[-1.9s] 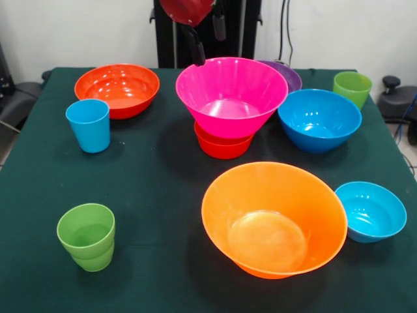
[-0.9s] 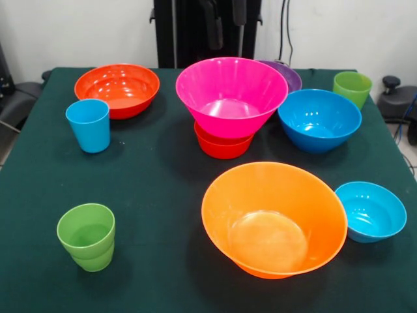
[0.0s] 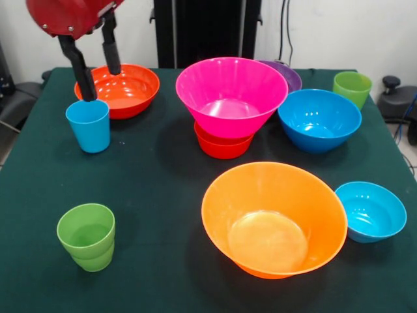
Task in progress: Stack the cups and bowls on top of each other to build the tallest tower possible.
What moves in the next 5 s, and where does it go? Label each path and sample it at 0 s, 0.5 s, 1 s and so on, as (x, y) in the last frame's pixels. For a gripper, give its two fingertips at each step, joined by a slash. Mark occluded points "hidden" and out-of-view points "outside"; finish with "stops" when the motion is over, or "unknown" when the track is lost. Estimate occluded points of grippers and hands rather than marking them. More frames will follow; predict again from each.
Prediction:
gripper: (116, 73)/(98, 92) (94, 71)/(77, 90) (83, 48)/(65, 65) (103, 50)/(86, 68) (96, 63)/(77, 83) (14, 66)/outside outside (35, 24)/(18, 37) (85, 6)/(75, 18) (96, 11)/(86, 21) (96, 27)/(86, 37)

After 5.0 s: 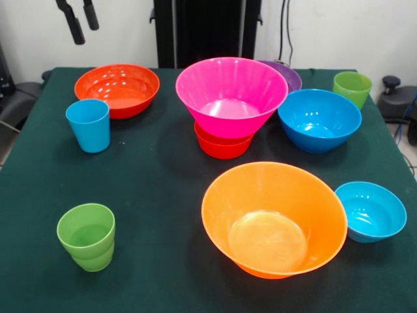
gripper: (96, 29)/(86, 39) (96, 54)/(86, 64) (102, 60)/(93, 70) (102, 59)/(93, 70) (102, 70)/(92, 81) (91, 87)/(80, 99) (88, 92)/(75, 104) (81, 92)/(69, 103) (77, 90)/(65, 101) (64, 81)/(52, 92) (46, 46)/(32, 55)

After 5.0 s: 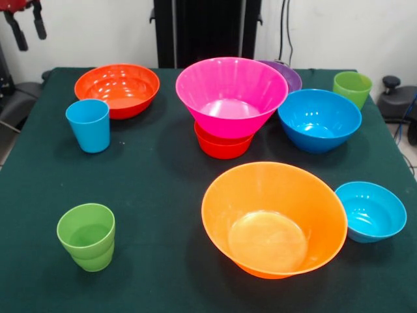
shallow red-orange bowl: (117, 91) (117, 91) (117, 91) (117, 91) (117, 91) (117, 91) (118, 90) (123, 84) (125, 76) (126, 72) (122, 78)
gripper: (45, 40)/(32, 48) (82, 30)/(72, 38) (115, 31)/(108, 39) (122, 38)/(115, 46) (139, 56)/(134, 65) (149, 62)/(143, 72) (148, 62)/(141, 72) (147, 64)/(141, 74) (152, 68)/(146, 77) (154, 68)/(148, 78) (149, 69)/(143, 78)

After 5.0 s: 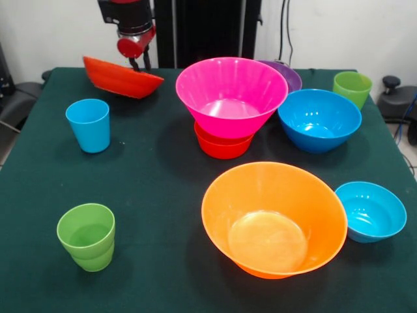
shallow red-orange bowl: (122, 78) (109, 96) stops
gripper: (149, 69)/(143, 78) (130, 69)/(122, 77) (126, 68)/(118, 76) (131, 69)/(124, 77) (132, 69)/(125, 77) (126, 72)/(126, 73) (126, 73)/(126, 73) (126, 73)/(126, 73) (127, 72)/(125, 74) (129, 69)/(122, 77) (130, 68)/(123, 76)

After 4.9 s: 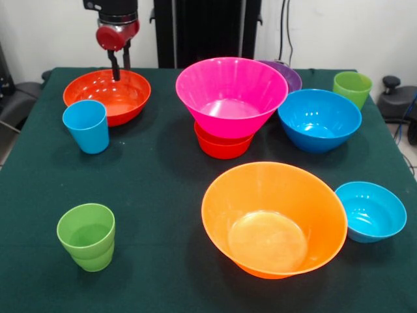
shallow red-orange bowl: (107, 97) (107, 97) (107, 97) (109, 90) (121, 73) (123, 71) (100, 89) (87, 96) (87, 96) (89, 97) (124, 110)
blue cup: (87, 127) (87, 127) (87, 127) (88, 126) (89, 126) (89, 126) (89, 126) (87, 127) (87, 127) (89, 129) (115, 173)
gripper: (130, 69)/(122, 77) (133, 67)/(126, 75) (136, 68)/(129, 76) (142, 68)/(135, 76) (151, 75)/(144, 83) (152, 78)/(146, 86) (147, 79)/(140, 86) (130, 78)/(123, 84) (132, 78)/(125, 85) (134, 80)/(130, 84) (131, 81)/(131, 81)

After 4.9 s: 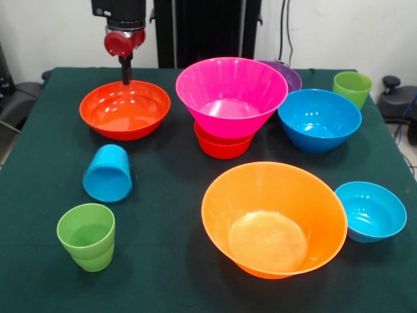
shallow red-orange bowl: (125, 110) (118, 111) (100, 108) (95, 102) (115, 92) (127, 88) stops
blue cup: (108, 174) (146, 171) (170, 163) (186, 157) (186, 157) (177, 161) (165, 165) (155, 168) (154, 169) (157, 168) (159, 167)
gripper: (131, 81)/(131, 81) (127, 82)/(127, 82) (108, 71)/(108, 71) (96, 46)/(96, 46) (100, 17)/(100, 17) (103, 21)/(103, 21) (126, 47)/(116, 54) (131, 50)/(121, 58) (127, 50)/(116, 57) (129, 59)/(119, 65) (136, 62)/(127, 68)

